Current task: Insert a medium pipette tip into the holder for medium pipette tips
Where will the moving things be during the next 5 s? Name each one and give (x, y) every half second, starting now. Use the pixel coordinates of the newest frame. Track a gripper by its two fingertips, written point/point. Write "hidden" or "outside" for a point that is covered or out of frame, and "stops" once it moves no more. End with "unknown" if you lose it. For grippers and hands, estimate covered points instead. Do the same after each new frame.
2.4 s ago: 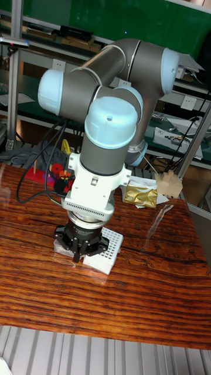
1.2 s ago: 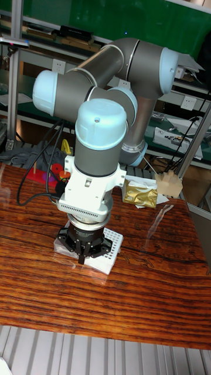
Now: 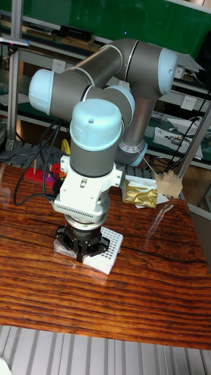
black two-finger gripper: (77, 261)/(80, 262) (77, 261)/(80, 261) (77, 260)/(80, 261) (77, 260)/(80, 260) (78, 260)/(81, 261) (78, 260)/(81, 261) (76, 260)/(79, 261) (73, 259)/(76, 260) (71, 266)/(74, 266) (67, 263)/(71, 264) (71, 261)/(74, 261)

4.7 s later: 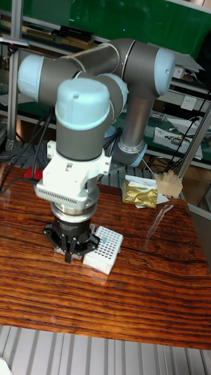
black two-finger gripper: (66, 261)/(69, 262) (74, 260)/(78, 261) (83, 259)/(86, 260) (89, 258)/(92, 259) (84, 256)/(87, 257) (79, 254)/(82, 254) (77, 253)/(80, 254) (76, 253)/(79, 254) (79, 254)/(82, 254) (80, 254)/(83, 255) (81, 254)/(84, 255)

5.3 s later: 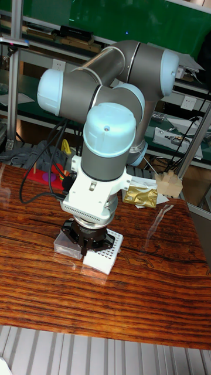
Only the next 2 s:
black two-finger gripper: (82, 254)/(85, 255) (76, 259)/(79, 260) (73, 259)/(76, 260) (72, 257)/(75, 258) (70, 256)/(74, 257)

